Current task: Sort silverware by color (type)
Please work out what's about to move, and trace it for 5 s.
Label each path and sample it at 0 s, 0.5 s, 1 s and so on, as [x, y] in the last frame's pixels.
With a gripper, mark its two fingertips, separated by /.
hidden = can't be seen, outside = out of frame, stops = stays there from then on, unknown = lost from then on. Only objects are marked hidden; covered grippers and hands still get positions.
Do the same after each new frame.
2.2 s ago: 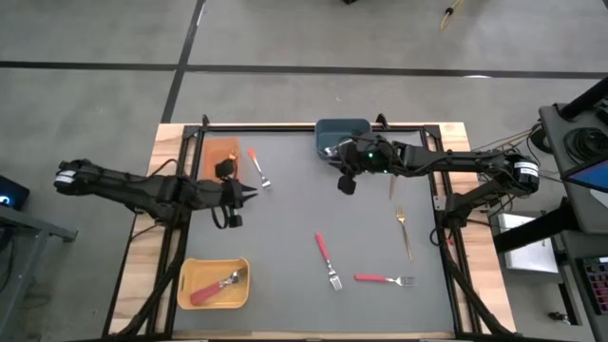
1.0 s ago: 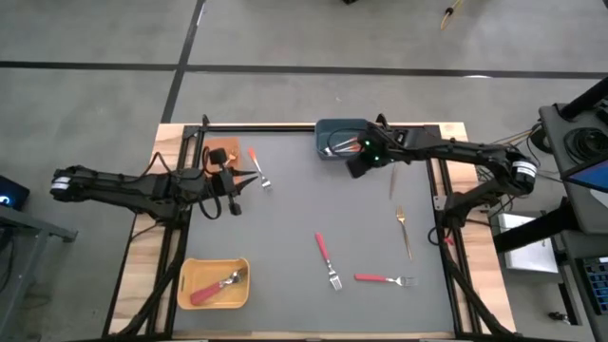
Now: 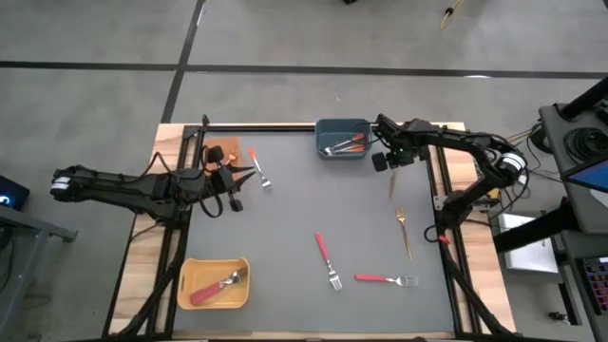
gold fork: [393, 178] [393, 178] [393, 178] [393, 178] [396, 176] [399, 175] [399, 155] [380, 134] [343, 139] [322, 150] [310, 155]
robot's left gripper: [254, 168]/[255, 170] [254, 168]/[255, 170] [254, 168]/[255, 170] [254, 168]/[255, 170] [254, 168]/[255, 170] [254, 168]/[255, 170] [254, 168]/[255, 171] [258, 170]/[259, 173] [265, 171]/[266, 173] [270, 168]/[271, 170] [277, 155]/[280, 160]
robot's right gripper: [393, 164]/[396, 164] [392, 167]/[395, 166] [393, 166]/[397, 166] [391, 166]/[397, 166] [392, 168]/[397, 168] [395, 169]/[396, 169] [402, 151]/[403, 151] [381, 121]/[381, 121] [342, 136]/[342, 136] [322, 143]/[322, 143] [310, 157]/[310, 156]

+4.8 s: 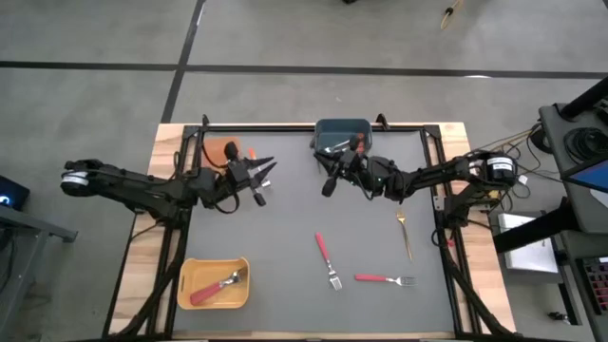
gold fork: [315, 154] [303, 156] [290, 158] [278, 162] [273, 175] [267, 188] [264, 198] [265, 193] [267, 189] stops
robot's left gripper: [274, 158]/[276, 160] [282, 154]/[286, 163] [283, 149]/[288, 158] [283, 149]/[283, 150] [283, 150]/[283, 150] [275, 167]/[275, 167] [272, 192]/[272, 192] [279, 183]/[279, 183] [279, 186]/[279, 186] [279, 182]/[279, 182] [276, 174]/[277, 176]
robot's right gripper: [314, 152]/[314, 152] [300, 158]/[300, 157] [284, 159]/[284, 159] [279, 160]/[279, 160] [277, 165]/[280, 159] [281, 180]/[283, 171] [287, 199]/[286, 190] [276, 199]/[275, 190] [276, 197]/[275, 188] [272, 197]/[272, 192] [271, 191]/[271, 191]

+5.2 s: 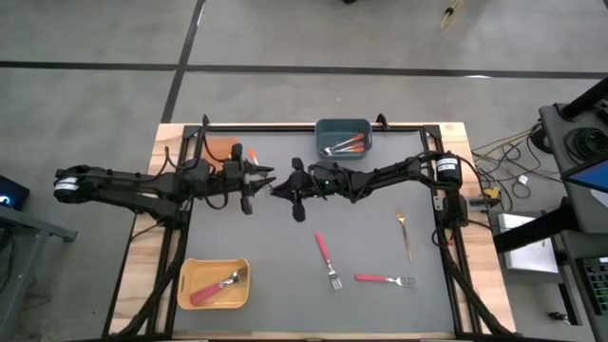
gold fork: [268, 184] [270, 170] [275, 162] [276, 160] [276, 159] [275, 159] [252, 146] [209, 140] [198, 149] [200, 160] [204, 171]
robot's left gripper: [275, 171]/[276, 177] [268, 156]/[274, 167] [273, 150]/[279, 159] [277, 153]/[281, 157] [279, 156]/[279, 156] [276, 153]/[276, 153] [253, 140]/[253, 140] [224, 130]/[224, 130] [220, 138]/[220, 138] [216, 146]/[216, 146] [219, 159]/[219, 159]
robot's right gripper: [271, 190]/[271, 189] [272, 176]/[272, 176] [278, 166]/[278, 166] [280, 164]/[280, 163] [278, 165]/[281, 161] [276, 168]/[283, 158] [288, 162]/[295, 151] [309, 147]/[314, 135] [319, 145]/[325, 134] stops

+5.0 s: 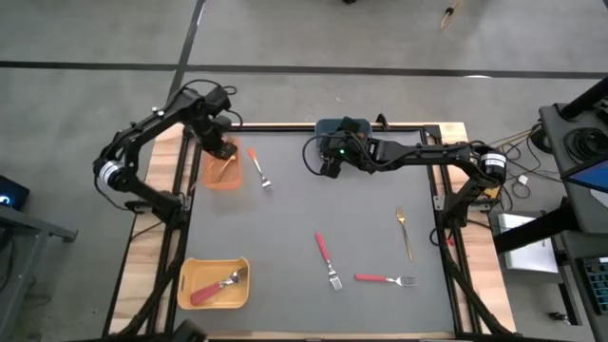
gold fork: [204, 171] [203, 175] [210, 170] [217, 165] [216, 167] [216, 171] stops
robot's left gripper: [219, 159]/[219, 159] [217, 162]/[217, 162] [220, 163]/[220, 163] [221, 162]/[222, 163] [222, 162]/[223, 162] [220, 157]/[222, 159] [247, 135]/[248, 137] [264, 149]/[265, 152] [266, 150]/[267, 152] [263, 139]/[264, 142] [242, 148]/[244, 150]
robot's right gripper: [323, 146]/[328, 135] [323, 146]/[328, 135] [323, 147]/[328, 135] [323, 147]/[328, 135] [323, 147]/[328, 135] [323, 147]/[328, 136] [320, 157]/[325, 146] [315, 159]/[322, 149] [294, 167]/[299, 156] [297, 177]/[302, 167] [312, 184]/[317, 173]

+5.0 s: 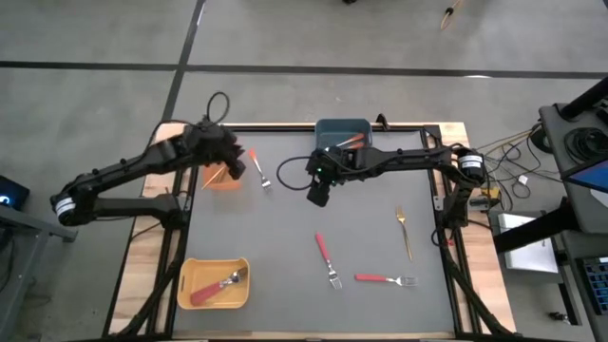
robot's left gripper: [242, 148]/[244, 150] [219, 162]/[220, 162] [219, 165]/[223, 169] [222, 166]/[226, 170] [222, 167]/[226, 171] [220, 168]/[224, 172] [220, 168]/[224, 172] [222, 170]/[223, 170] [223, 166]/[223, 166] [223, 159]/[223, 159] [225, 155]/[225, 155]
robot's right gripper: [312, 184]/[317, 173] [315, 185]/[318, 173] [317, 183]/[321, 171] [315, 182]/[318, 170] [315, 182]/[318, 170] [313, 177]/[315, 165] [315, 170]/[318, 159] stops

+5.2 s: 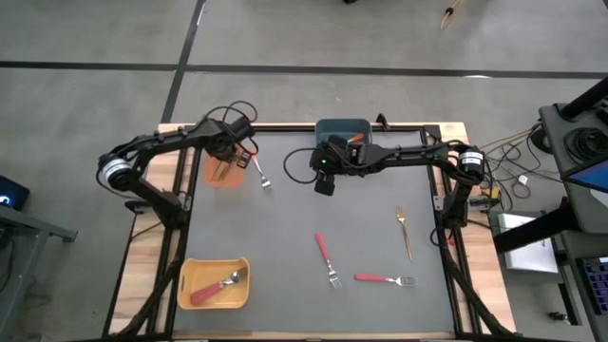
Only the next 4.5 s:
robot's left gripper: [224, 155]/[225, 155] [224, 156]/[225, 156] [225, 156]/[225, 156] [224, 155]/[228, 157] [240, 160]/[244, 163] [245, 163]/[249, 166] [245, 163]/[249, 166] [247, 162]/[251, 165] [250, 161]/[254, 164] [254, 156]/[257, 160]
robot's right gripper: [316, 171]/[320, 159] [317, 171]/[320, 159] [317, 171]/[320, 159] [317, 171]/[320, 160] [315, 170]/[318, 159] [312, 168]/[315, 156] [310, 167]/[313, 156] [310, 167]/[313, 155] [309, 166]/[313, 155] [335, 191]/[340, 180]

